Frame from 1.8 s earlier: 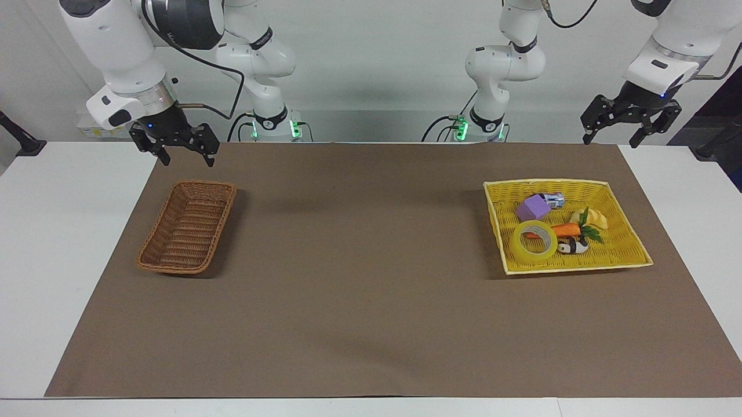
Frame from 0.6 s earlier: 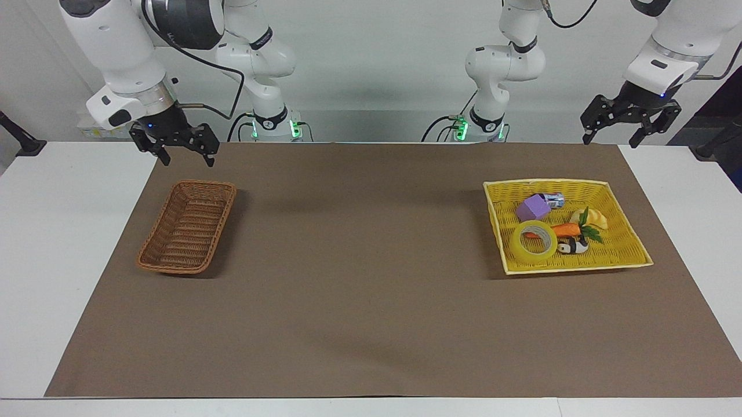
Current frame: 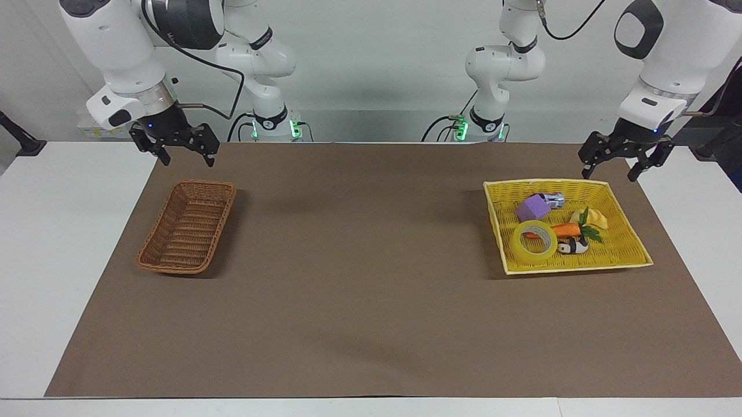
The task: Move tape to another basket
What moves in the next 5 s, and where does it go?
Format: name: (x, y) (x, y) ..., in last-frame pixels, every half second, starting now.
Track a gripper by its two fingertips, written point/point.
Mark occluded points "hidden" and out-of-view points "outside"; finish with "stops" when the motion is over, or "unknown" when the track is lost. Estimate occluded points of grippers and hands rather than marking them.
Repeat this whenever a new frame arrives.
yellow tape roll: (533, 241) (533, 241) (533, 241) (533, 241) (537, 243) (542, 240) (522, 232) (456, 222) (418, 213) (403, 208) (396, 204)
robot's left gripper: (587, 178)/(630, 180) (574, 211)/(614, 213) (555, 240)/(592, 242) (537, 243)/(562, 244) (546, 246)/(554, 247) (562, 245)/(571, 246) (524, 237)/(532, 238) (468, 227)/(476, 229) (424, 218)/(432, 220) (413, 213)/(420, 215) (406, 210)/(413, 211)
robot's right gripper: (169, 162)/(210, 163) (169, 162)/(210, 163) (169, 162)/(210, 163) (169, 162)/(210, 163) (171, 161)/(212, 162) (180, 158)/(221, 158) (178, 158)/(219, 158) (203, 165)/(241, 159) (267, 186)/(297, 175) (316, 195)/(339, 182) (347, 202)/(369, 193)

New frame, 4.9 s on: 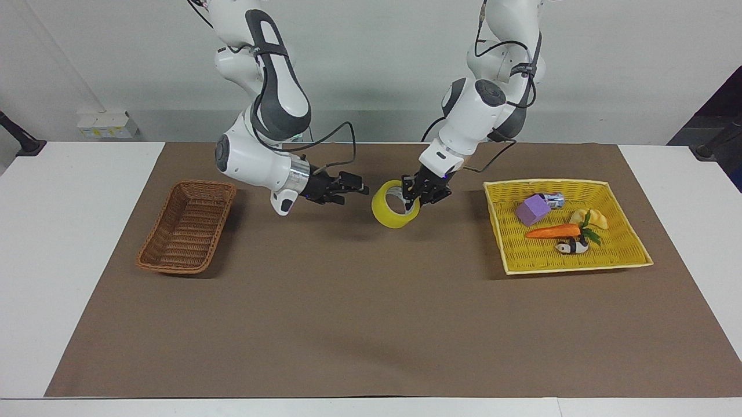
yellow tape roll: (395, 204) (397, 205) (398, 205) (396, 203) (393, 203) (391, 207) (383, 212) (366, 212) (332, 212) (239, 220) (185, 216)
robot's left gripper: (406, 210)/(413, 211) (407, 210)/(414, 211) (408, 210)/(415, 211) (405, 208)/(412, 210) (405, 208)/(412, 210) (401, 207)/(420, 211) (425, 214)/(456, 219) (504, 223)/(541, 228) (578, 186)/(624, 191) (586, 156)/(632, 162) (584, 150)/(629, 156)
robot's right gripper: (344, 201)/(367, 191) (357, 209)/(378, 203) (367, 210)/(388, 205) (379, 210)/(402, 207) (382, 211)/(399, 208) (390, 211)/(390, 211) (383, 212)/(383, 212) (354, 212)/(354, 212) (310, 209)/(310, 209) (233, 223)/(233, 223) (178, 215)/(178, 215)

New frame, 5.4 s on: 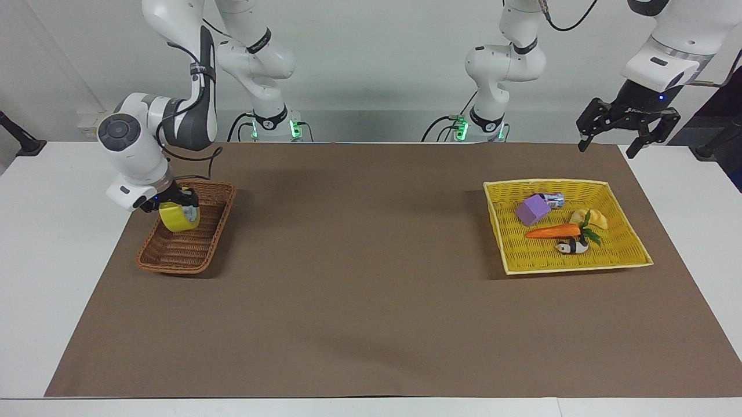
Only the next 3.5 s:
robot's right gripper: (173, 207)/(180, 207) (161, 202)/(194, 198) (156, 206)/(192, 202) (170, 213)/(209, 210) (171, 192)/(212, 191) (165, 160)/(207, 160) (166, 157)/(208, 158) (161, 161)/(203, 163)

